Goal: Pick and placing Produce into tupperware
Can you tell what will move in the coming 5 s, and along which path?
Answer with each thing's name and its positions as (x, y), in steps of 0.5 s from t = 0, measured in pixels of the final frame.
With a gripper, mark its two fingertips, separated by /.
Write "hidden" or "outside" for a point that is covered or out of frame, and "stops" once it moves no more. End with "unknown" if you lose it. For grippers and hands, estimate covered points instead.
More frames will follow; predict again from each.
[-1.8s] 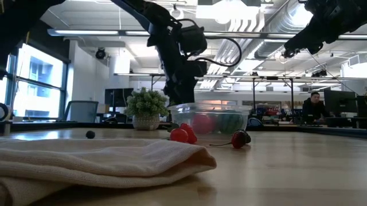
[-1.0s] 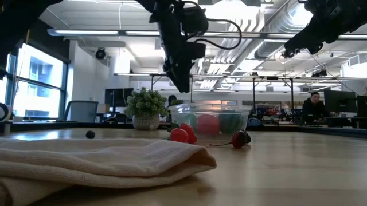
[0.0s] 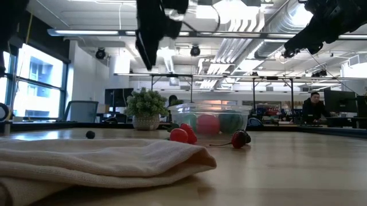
robot's left gripper: (149, 71)/(152, 66) (131, 60)/(134, 51) (111, 90)/(108, 78) (102, 93)/(94, 87) (97, 103)/(88, 96) (92, 124)/(81, 120) (100, 134)/(78, 137) (98, 138)/(77, 141) (96, 139)/(83, 140) (95, 141)/(83, 142) (93, 141)/(87, 142)

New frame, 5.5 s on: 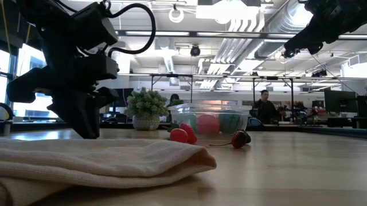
small dark berry: (92, 134) (135, 95) (186, 48) (189, 78) hidden hidden hidden hidden hidden hidden hidden
robot's left gripper: (94, 140)/(89, 141) (144, 97)/(141, 98) (189, 43)/(189, 42) (193, 89)/(193, 89) (190, 110)/(191, 111) (189, 111)/(189, 111) (191, 97)/(192, 96) (172, 73)/(169, 68) (176, 95)/(173, 94) (179, 110)/(177, 108) (182, 111)/(182, 107)

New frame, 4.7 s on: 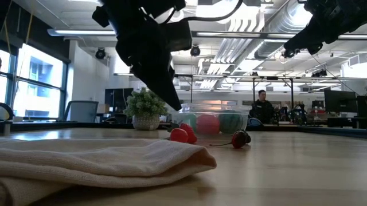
red strawberry: (187, 133) (187, 133) (187, 133) (187, 134) (188, 134) (187, 134) (187, 134) (187, 134) (202, 114) (209, 89) (212, 69)
robot's left gripper: (180, 109)/(178, 107) (184, 118)/(183, 115) (188, 131)/(188, 130) (187, 134)/(188, 135) (188, 141)/(190, 144) (187, 142)/(188, 145) (186, 143)/(187, 145) (187, 143)/(188, 144) (203, 121)/(204, 120) (213, 93)/(213, 92) (209, 77)/(211, 75)

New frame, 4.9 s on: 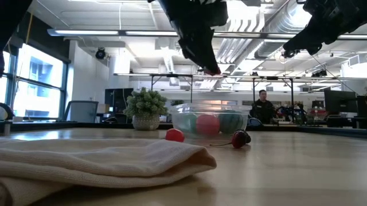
robot's left gripper: (214, 75)/(216, 73) (193, 92)/(195, 90) (193, 91)/(193, 89) (180, 60)/(180, 59) (165, 46)/(165, 46) (160, 80)/(159, 78) (169, 87)/(165, 77) (177, 106)/(173, 98) (180, 134)/(176, 133) (176, 141)/(173, 144) (177, 140)/(173, 144)

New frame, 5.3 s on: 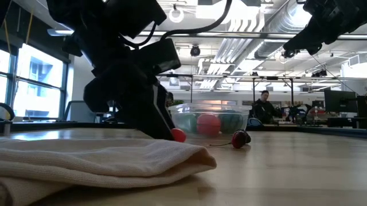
bright red cherry: (177, 136) (178, 136) (181, 135) (191, 134) (204, 134) (218, 134) stops
robot's left gripper: (178, 140)/(173, 144) (178, 140)/(175, 142) (182, 136)/(180, 137) (195, 122)/(193, 122) (221, 81)/(222, 81) (216, 78)/(217, 76) (212, 96)/(210, 92) (206, 134)/(207, 138) (213, 130)/(216, 134) (221, 129)/(226, 133) (219, 130)/(223, 135)

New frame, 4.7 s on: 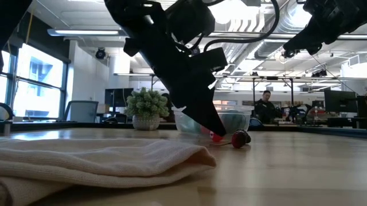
bright red cherry: (217, 135) (220, 136) (218, 136) (218, 136) (220, 135) (223, 135) (225, 118) (220, 86) (204, 66) (195, 84) hidden
robot's left gripper: (219, 131)/(224, 135) (217, 131)/(222, 136) (219, 138)/(224, 143) (219, 139)/(222, 143) (220, 141)/(221, 143) (222, 139)/(224, 141) (225, 130)/(227, 129) (224, 89)/(225, 87) (205, 62)/(207, 61) (192, 101)/(194, 101) (189, 112)/(191, 113)

